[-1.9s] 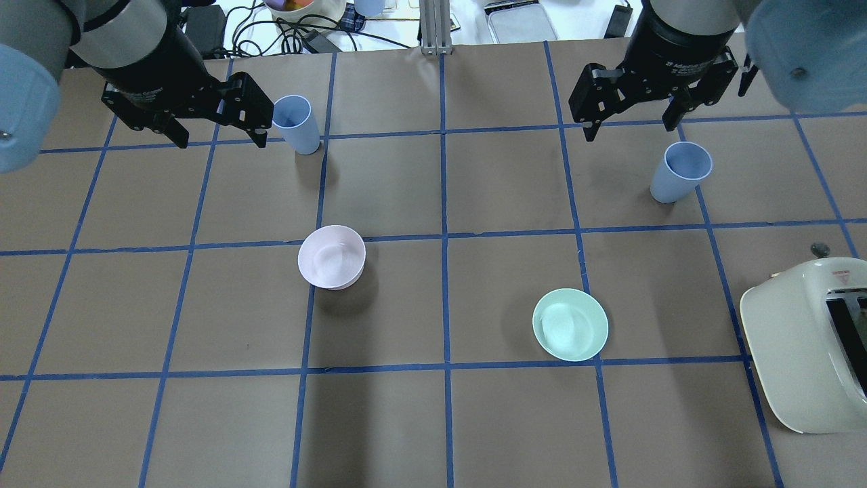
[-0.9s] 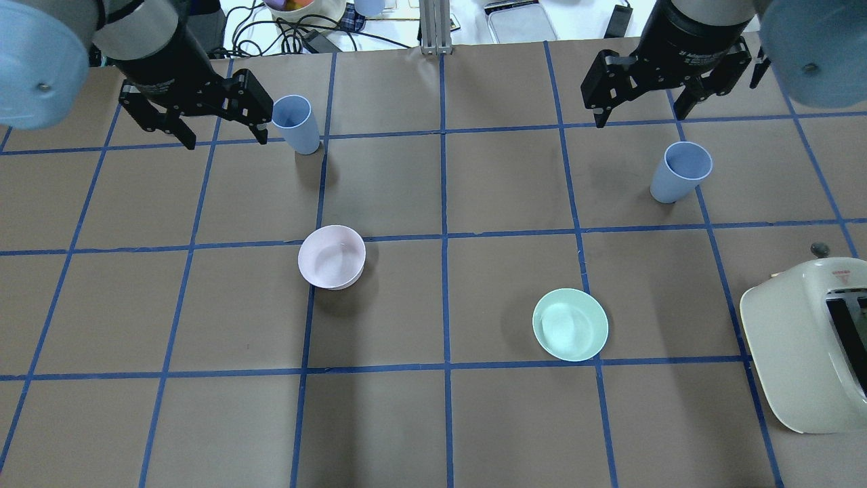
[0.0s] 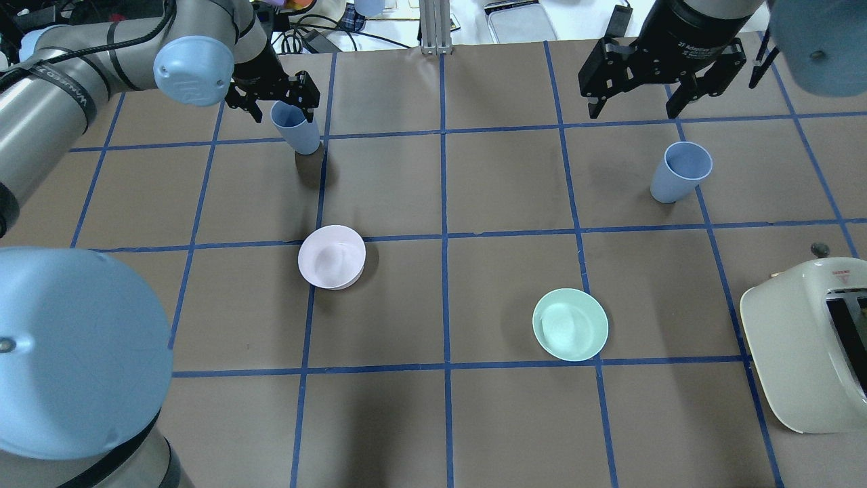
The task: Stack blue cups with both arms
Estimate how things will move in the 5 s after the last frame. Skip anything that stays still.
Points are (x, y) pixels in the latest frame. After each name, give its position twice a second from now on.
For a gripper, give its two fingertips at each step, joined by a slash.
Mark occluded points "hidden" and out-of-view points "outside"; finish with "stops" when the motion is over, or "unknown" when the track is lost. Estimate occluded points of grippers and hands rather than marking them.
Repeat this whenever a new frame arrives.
blue cup: (297, 123) (297, 123) (297, 123) (309, 123) (368, 145) (410, 179) (431, 208) (439, 218) stops
robot's left gripper: (263, 119)/(310, 118) (283, 114)/(325, 115) (293, 116)/(327, 117) (316, 117)/(318, 118) (387, 131)/(389, 131) (445, 184)/(447, 184) (448, 205)/(463, 203) (405, 169)/(453, 159) (312, 150)/(375, 145) (252, 159)/(322, 157) (206, 160)/(279, 159)
robot's right gripper: (593, 113)/(665, 113) (596, 110)/(668, 113) (596, 110)/(669, 113) (596, 111)/(668, 114) (596, 110)/(668, 113) (597, 109)/(669, 112) (597, 109)/(669, 112) (601, 105)/(673, 107) (665, 102)/(733, 108) (719, 119)/(778, 122) (714, 142)/(767, 145)

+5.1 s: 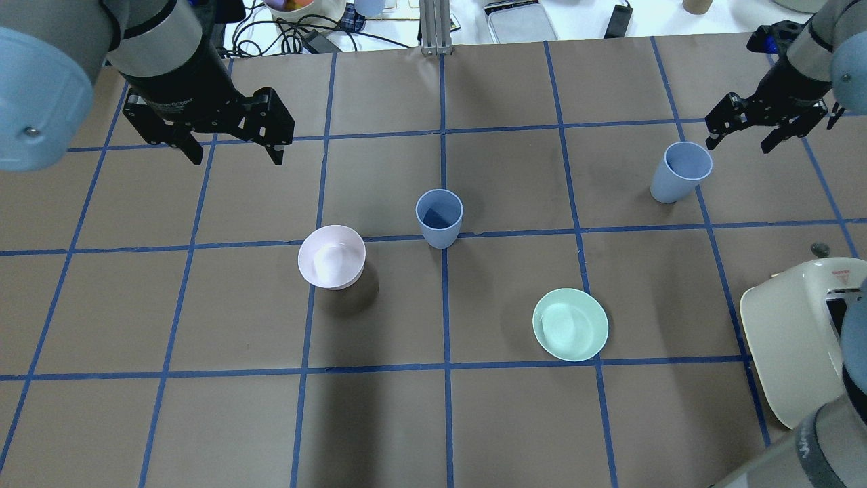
blue cup: (680, 172) (680, 171) (677, 163) (675, 155) (590, 142) (477, 167) (440, 186) (436, 190) (439, 202) stops
robot's right gripper: (712, 144)/(764, 147) (698, 156)/(743, 160) (694, 164)/(720, 167) (699, 156)/(701, 157) (631, 129)/(633, 129) (495, 164)/(498, 164) (460, 185)/(462, 185) (458, 186)/(461, 186) (461, 197)/(465, 197) (458, 179)/(494, 181) (544, 158)/(607, 154)

